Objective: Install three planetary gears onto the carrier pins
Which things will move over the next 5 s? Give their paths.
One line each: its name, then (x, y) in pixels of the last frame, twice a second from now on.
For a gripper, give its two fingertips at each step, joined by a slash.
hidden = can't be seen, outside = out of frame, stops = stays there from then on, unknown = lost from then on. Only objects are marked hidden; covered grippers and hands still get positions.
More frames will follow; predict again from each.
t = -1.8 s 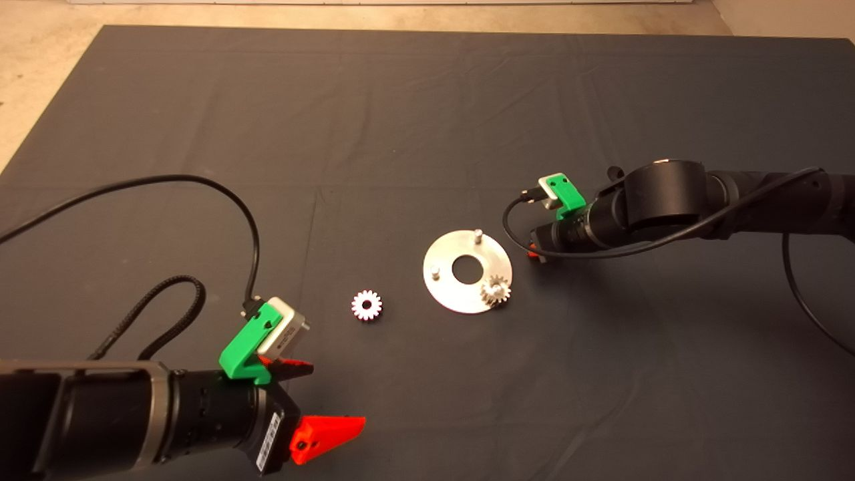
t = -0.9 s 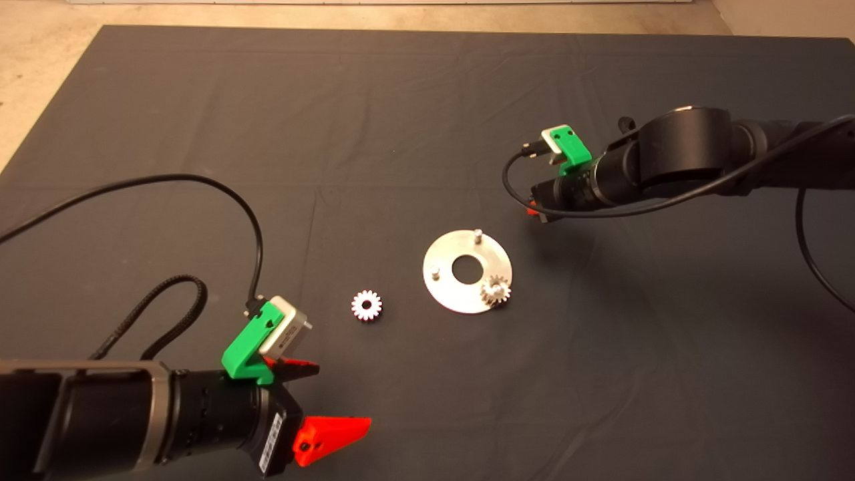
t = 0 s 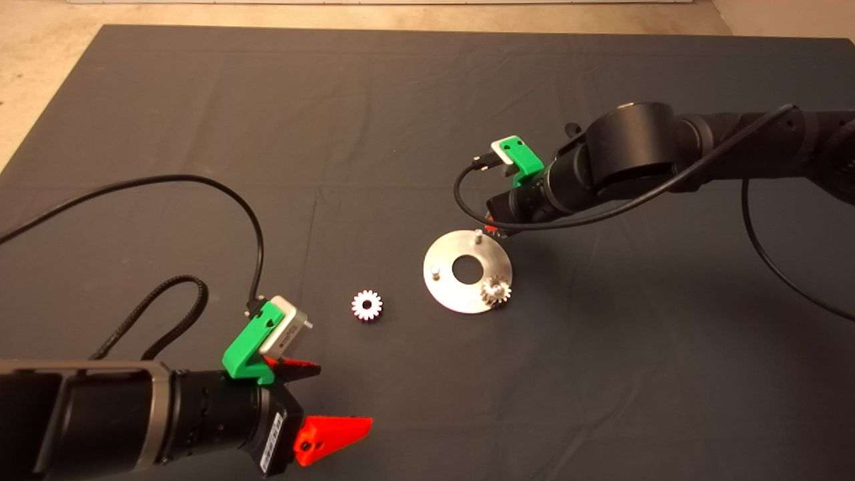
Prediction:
robot's left gripper: (317, 379)/(360, 423) (317, 379)/(360, 422) (315, 377)/(358, 420) (283, 362)/(327, 399) (290, 362)/(334, 400) stops
robot's right gripper: (492, 221)/(509, 215) (492, 220)/(509, 213) (490, 220)/(507, 214) (485, 224)/(502, 217) (487, 224)/(504, 217) (486, 238)/(502, 232) (485, 238)/(502, 231) (487, 235)/(503, 228) (482, 232)/(498, 226) stops

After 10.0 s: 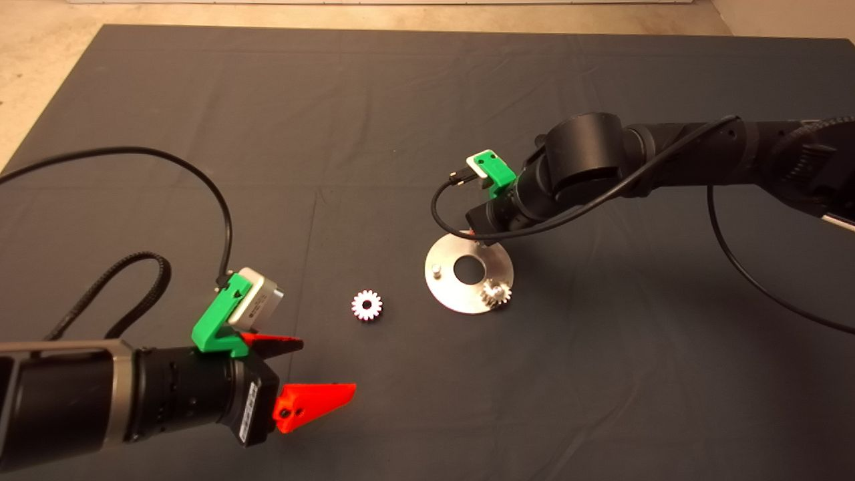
robot's right gripper: (477, 234)/(493, 226) (477, 234)/(493, 226) (478, 234)/(494, 226) (478, 234)/(495, 226) (478, 233)/(495, 226) (479, 233)/(497, 225) (477, 234)/(495, 226) (476, 235)/(498, 225) (474, 236)/(500, 224) (477, 236)/(508, 223) (556, 213)/(591, 200)

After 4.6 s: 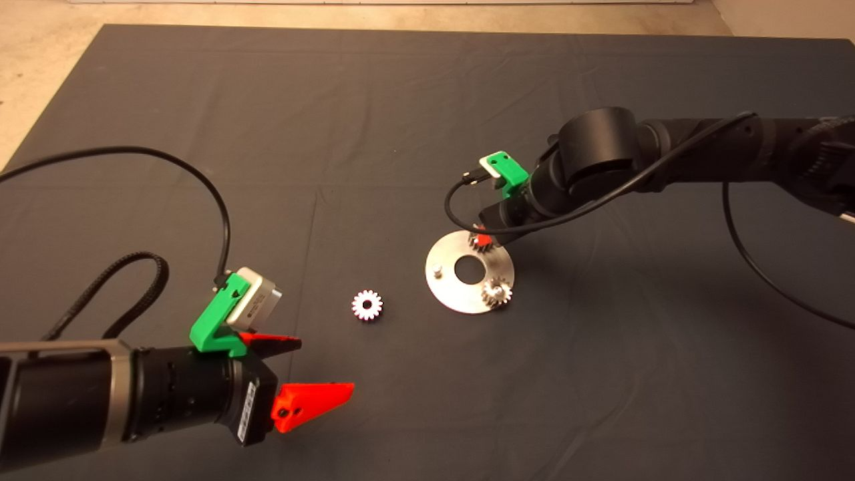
robot's left gripper: (297, 352)/(341, 389) (295, 351)/(339, 390) (303, 344)/(346, 391) (308, 345)/(351, 394) (322, 346)/(365, 398) (313, 335)/(357, 385) (314, 314)/(358, 353) (337, 301)/(380, 337) (343, 290)/(385, 323) (348, 298)/(388, 331) (349, 299)/(388, 333)
robot's right gripper: (483, 238)/(514, 224) (573, 225)/(607, 210) (680, 293)/(717, 276) (640, 344)/(667, 323) (637, 316)/(664, 294) stops

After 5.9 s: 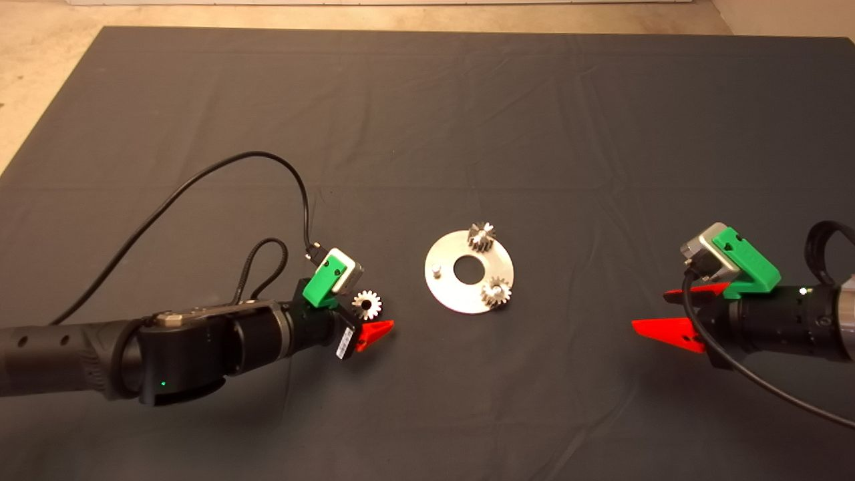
robot's left gripper: (350, 292)/(385, 322) (356, 293)/(388, 322) (360, 296)/(389, 322) (362, 297)/(386, 321) (363, 302)/(384, 324) (364, 303)/(382, 324) (365, 305)/(380, 322) (366, 305)/(379, 321) (367, 307)/(378, 322) (365, 307)/(375, 320) (365, 294)/(375, 306)

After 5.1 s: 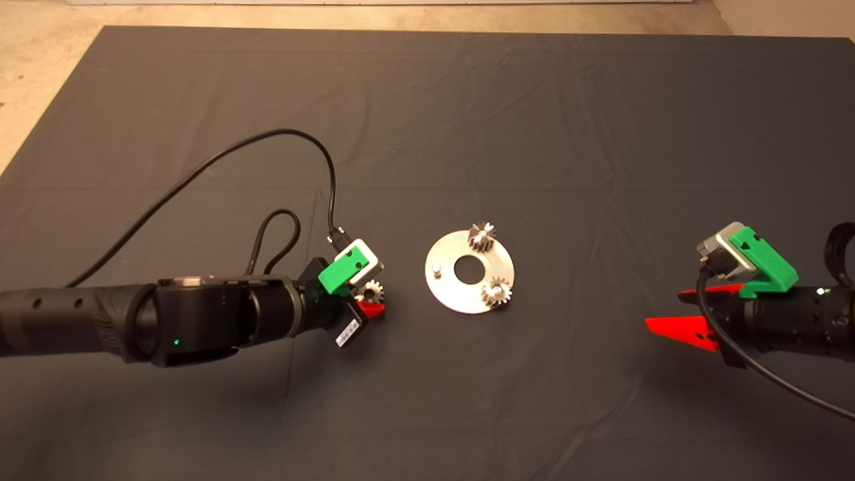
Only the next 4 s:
silver planetary gear: (369, 294) (389, 282) (405, 274) (416, 268) (425, 264) (429, 260) (437, 261) (446, 263) (445, 263)
robot's left gripper: (366, 289)/(375, 302) (378, 270)/(387, 281) (397, 266)/(406, 278) (406, 266)/(415, 278) (419, 262)/(428, 274) (423, 257)/(432, 268) (426, 257)/(436, 268) (440, 259)/(450, 271) (437, 258)/(447, 270)

